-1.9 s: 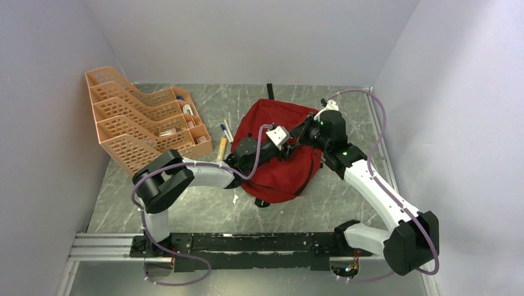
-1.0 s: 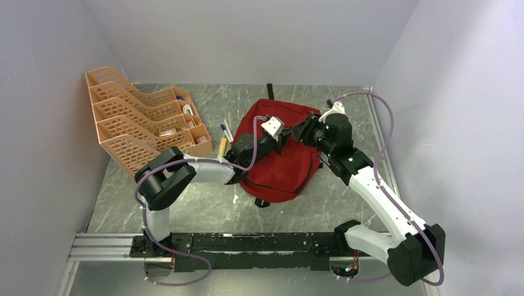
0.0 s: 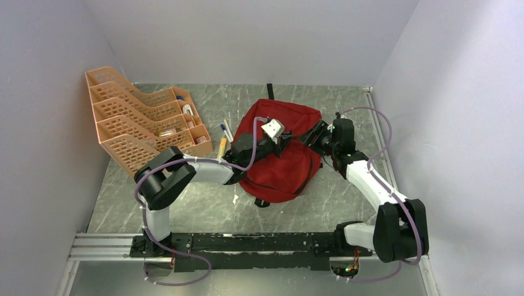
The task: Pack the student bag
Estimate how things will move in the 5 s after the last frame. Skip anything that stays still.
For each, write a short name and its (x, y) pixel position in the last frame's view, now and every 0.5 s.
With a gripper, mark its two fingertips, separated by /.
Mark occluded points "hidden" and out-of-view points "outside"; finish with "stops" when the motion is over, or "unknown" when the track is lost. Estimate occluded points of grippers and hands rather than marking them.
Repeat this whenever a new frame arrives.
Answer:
robot's left gripper: (294, 136)/(294, 136) (292, 139)/(292, 139) (278, 132)/(278, 132) (256, 125)/(256, 125) (246, 118)/(257, 121) (237, 142)/(249, 142) (235, 157)/(245, 157) (253, 142)/(263, 142) (272, 151)/(280, 152) (272, 155)/(279, 155) (272, 160)/(272, 160)
robot's right gripper: (299, 137)/(307, 143) (300, 143)/(300, 143) (307, 142)/(307, 142) (315, 146)/(315, 146) (320, 144)/(326, 147) (308, 128)/(313, 130) (285, 141)/(287, 141) (285, 160)/(286, 160) (285, 159)/(287, 159) (284, 138)/(292, 137) (281, 144)/(292, 136)

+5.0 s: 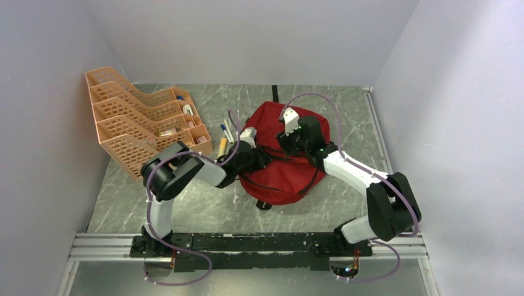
robot's left gripper: (272, 160)/(272, 160) (272, 161)/(272, 161) (272, 161)/(272, 161) (272, 161)/(272, 161) (270, 161)/(270, 161) (266, 159)/(267, 159) (243, 145)/(252, 145) (223, 136)/(236, 135) (219, 148)/(231, 148) (218, 151)/(228, 152) (223, 154)/(227, 154)
robot's right gripper: (281, 145)/(292, 137) (277, 152)/(287, 139) (284, 149)/(287, 143) (286, 142)/(286, 142) (287, 134)/(288, 133) (289, 131)/(289, 130) (293, 128)/(293, 128) (298, 133)/(298, 133) (297, 138)/(297, 138) stops

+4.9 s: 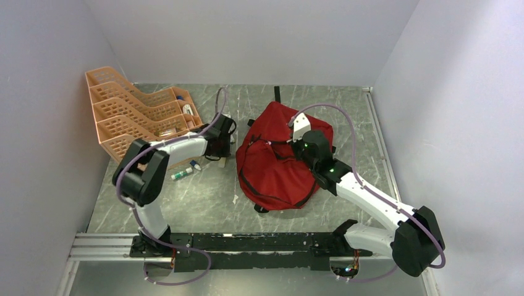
red backpack: (282, 157) (282, 157) (281, 161) (280, 165) (279, 169) stops
orange-yellow highlighter: (224, 154) (236, 155) (255, 154) (273, 153) (289, 152) hidden hidden hidden hidden hidden hidden
robot's left gripper: (223, 154)/(227, 154) (234, 161)/(238, 161) (276, 173)/(279, 173) (286, 160)/(289, 160) (289, 145)/(292, 143) (301, 145)/(303, 143) (293, 152)/(303, 148) (283, 159)/(293, 158) (234, 166)/(248, 166) (181, 170)/(198, 164) (182, 162)/(200, 160)
robot's right gripper: (295, 140)/(295, 140) (294, 139)/(294, 139) (294, 137)/(294, 137) (293, 140)/(293, 140) (291, 146)/(291, 146) (293, 148)/(293, 148) (294, 150)/(294, 150) (297, 150)/(297, 150) (297, 153)/(297, 153) stops

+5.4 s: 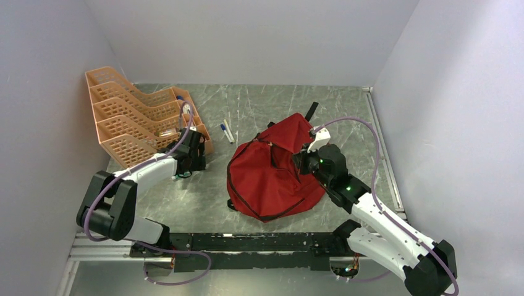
green and white glue stick: (182, 173) (182, 175) (183, 177) (183, 178) (185, 179) (189, 181) (193, 181) (212, 177) (244, 172) (267, 165) (287, 159)
robot's left gripper: (182, 167)/(200, 166) (183, 170)/(201, 168) (184, 174)/(202, 171) (178, 179)/(198, 173) (180, 178)/(197, 174) (184, 181)/(197, 178) (191, 180)/(194, 180) (201, 172)/(202, 172) (238, 161)/(239, 161) (272, 174)/(273, 174) (289, 155)/(290, 155)

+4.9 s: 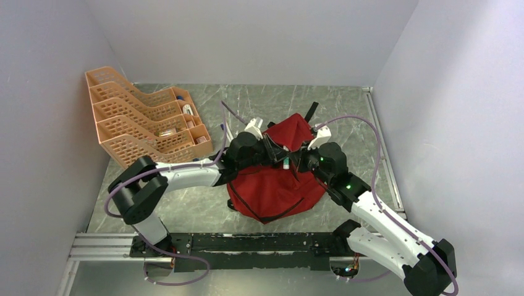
green and white glue stick: (286, 159) hidden (293, 168) stops
small blue-capped white bottle: (197, 165) hidden hidden (197, 165) hidden hidden (197, 165) (198, 166) (214, 168) (238, 169) (271, 168)
robot's left gripper: (288, 155)/(289, 155) (294, 154)/(295, 154) (293, 155)/(299, 153) (279, 160)/(284, 159) (236, 162)/(245, 162) (192, 168)/(205, 163) (188, 165)/(200, 161) (195, 160)/(198, 159) (207, 160)/(210, 159) (239, 161)/(242, 160) (273, 162)/(276, 162)

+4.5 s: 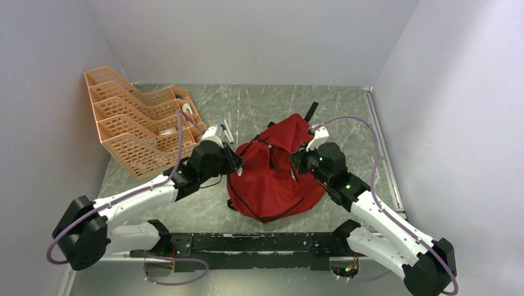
small blue-capped white bottle: (239, 169) (273, 168) (284, 163) stops
robot's left gripper: (241, 161)/(244, 161) (275, 161)/(278, 160) (291, 153)/(294, 153) (289, 153)/(295, 153) (281, 158)/(286, 158) (244, 156)/(252, 157) (227, 132)/(235, 130) (224, 128)/(231, 127) (225, 123)/(231, 122) (222, 128)/(228, 127) (223, 128)/(228, 127)
robot's right gripper: (290, 155)/(290, 155) (290, 155)/(290, 155) (291, 155)/(291, 155) (290, 155)/(290, 155) (293, 155)/(293, 155) (296, 154)/(296, 154) (298, 153)/(298, 153) stops

